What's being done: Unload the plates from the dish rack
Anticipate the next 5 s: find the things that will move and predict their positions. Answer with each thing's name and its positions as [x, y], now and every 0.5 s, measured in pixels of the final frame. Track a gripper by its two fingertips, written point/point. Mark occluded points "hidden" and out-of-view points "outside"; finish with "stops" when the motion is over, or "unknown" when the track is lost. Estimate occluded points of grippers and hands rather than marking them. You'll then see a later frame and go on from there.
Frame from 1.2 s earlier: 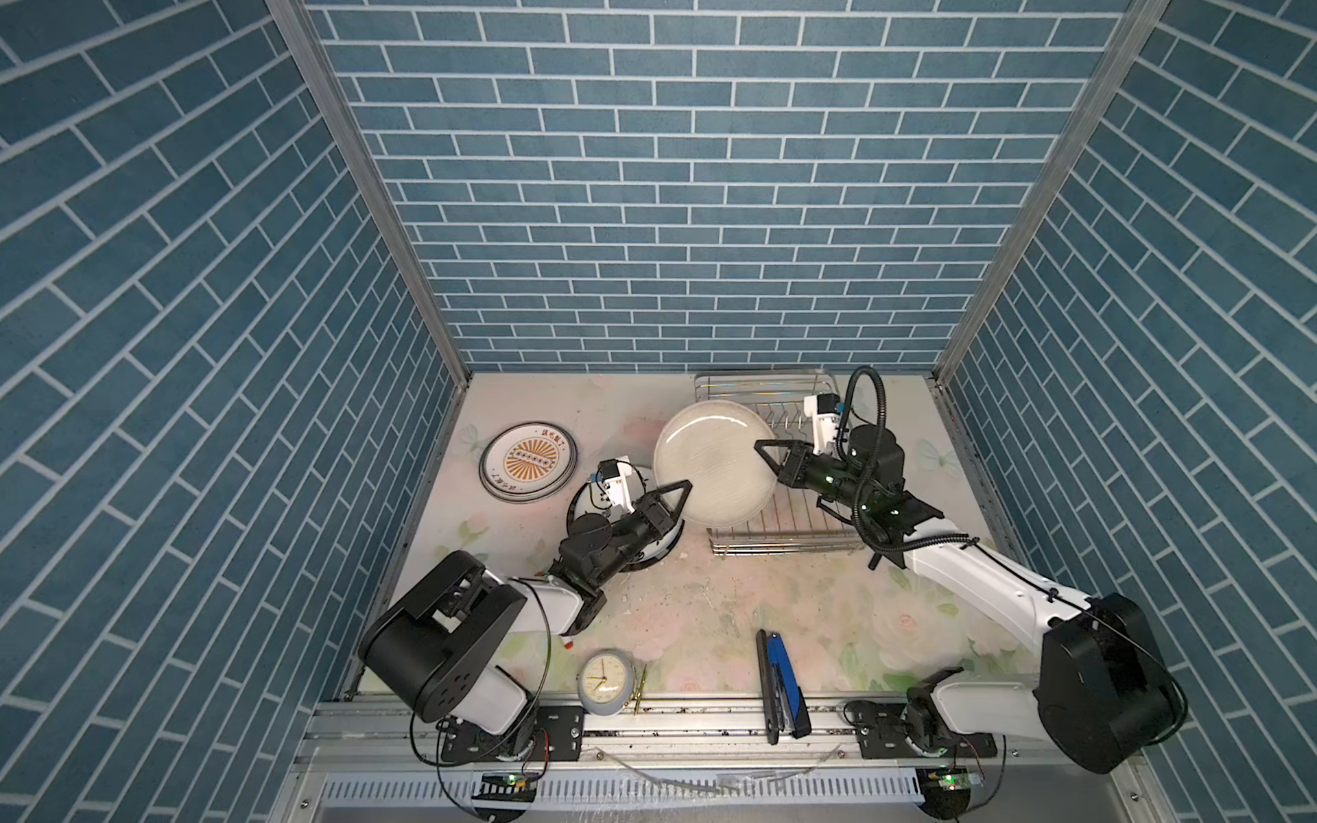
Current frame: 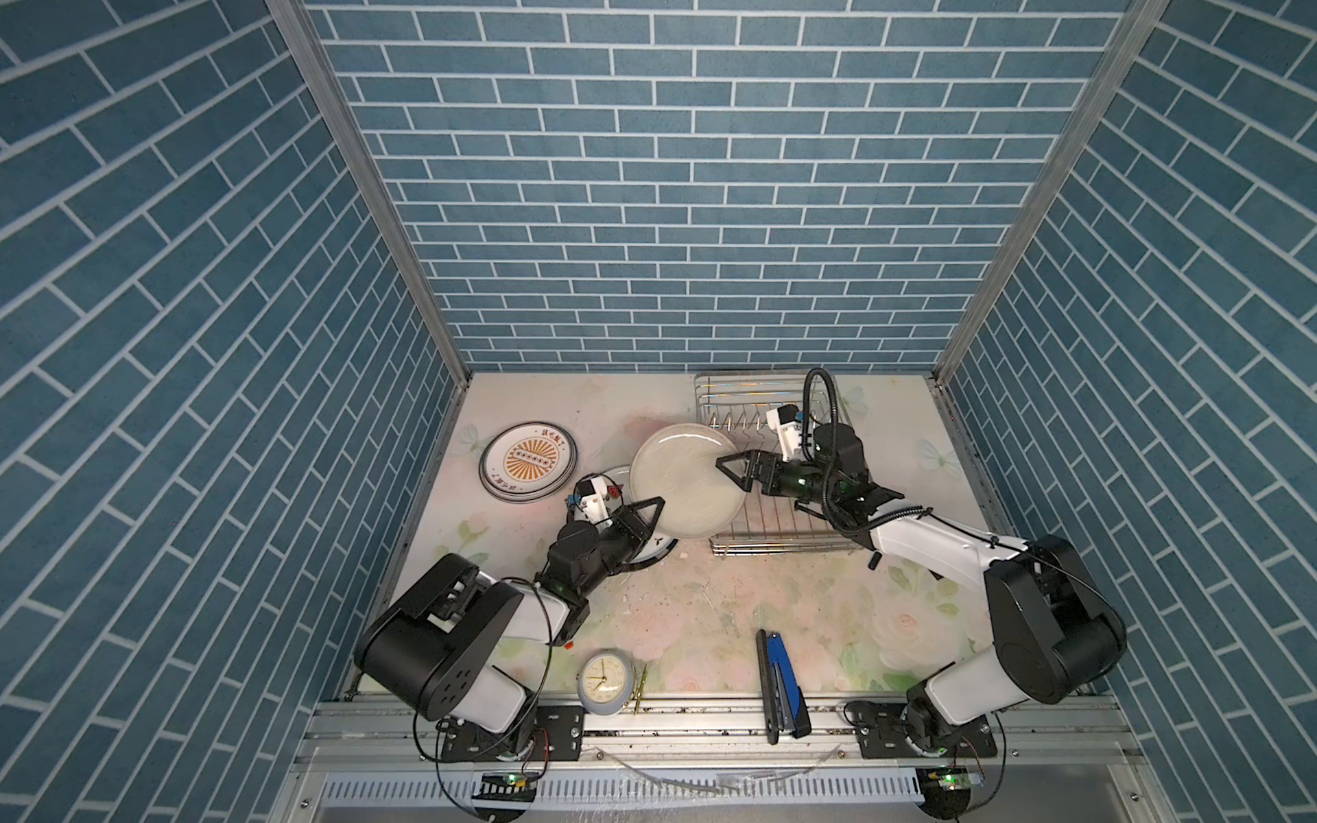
plain cream plate: [685, 479] [652, 477] [626, 500] [624, 510] stops
robot's left gripper: [660, 503]/[662, 500] [629, 505]/[631, 502] [602, 523]/[604, 519] [600, 542]/[602, 538] [601, 538]/[604, 532] [598, 537]/[606, 523] [594, 542]/[606, 526] [592, 543]/[616, 521] [584, 542]/[607, 518] [559, 539]/[584, 511] [560, 549]/[586, 524]
robot's right gripper: [718, 463]/[744, 467] [706, 462]/[741, 458] [678, 480]/[715, 460] [652, 506]/[684, 476] [642, 512]/[671, 483] [637, 511]/[667, 482] [635, 514]/[663, 486] [626, 517]/[649, 493] [628, 520]/[647, 501] [617, 523]/[635, 504] [605, 541]/[621, 522]

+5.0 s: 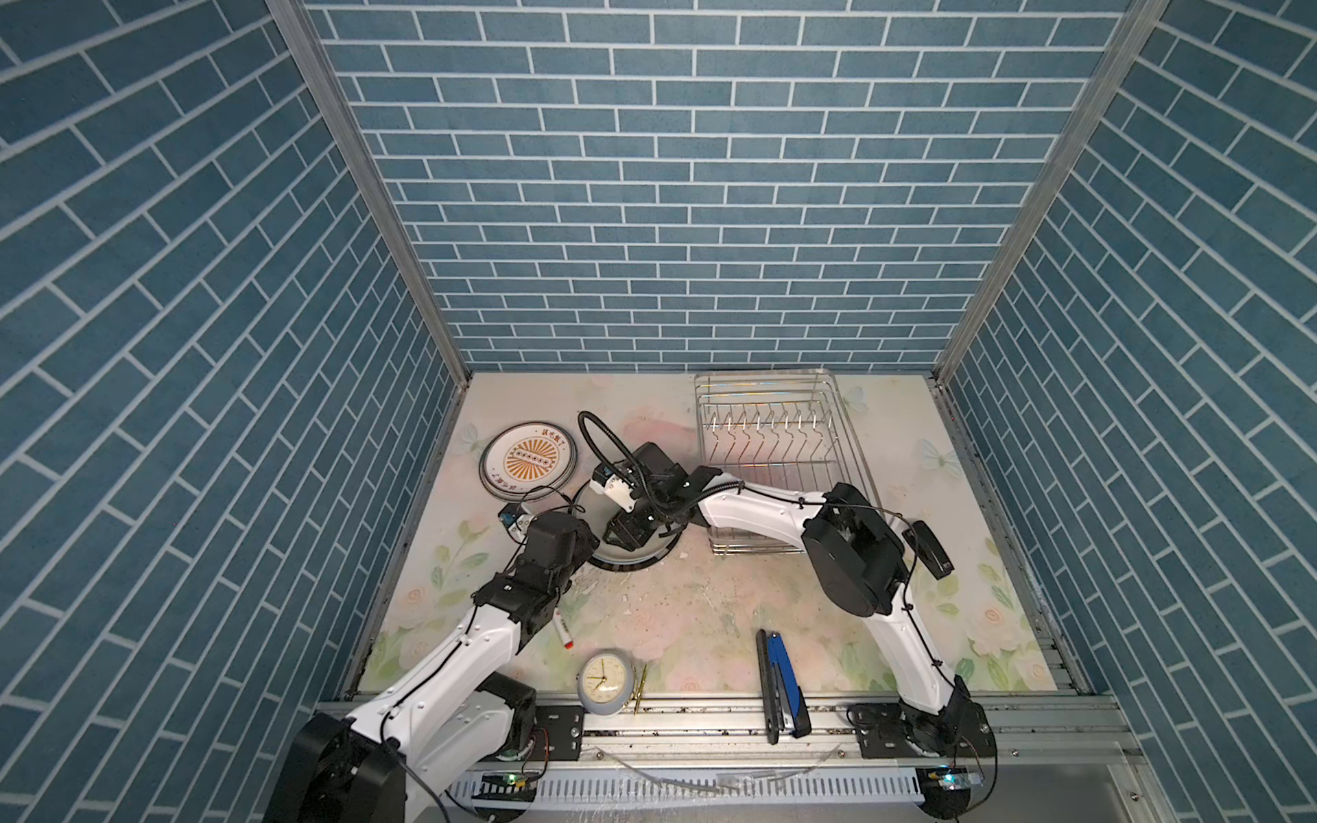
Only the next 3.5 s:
robot's left gripper: [560, 549]/[586, 524] [562, 540]/[586, 521] [568, 539]/[582, 526] [562, 543]/[585, 522] [515, 499]/[560, 466] [455, 506]/[508, 479] [480, 504]/[533, 490] [498, 492]/[549, 485]
robot's right gripper: [605, 541]/[621, 522] [606, 514]/[623, 494] [638, 515]/[656, 491] [656, 510]/[677, 485] [808, 415]/[866, 410] [927, 486]/[972, 500] [896, 496]/[938, 506] [888, 486]/[940, 498]

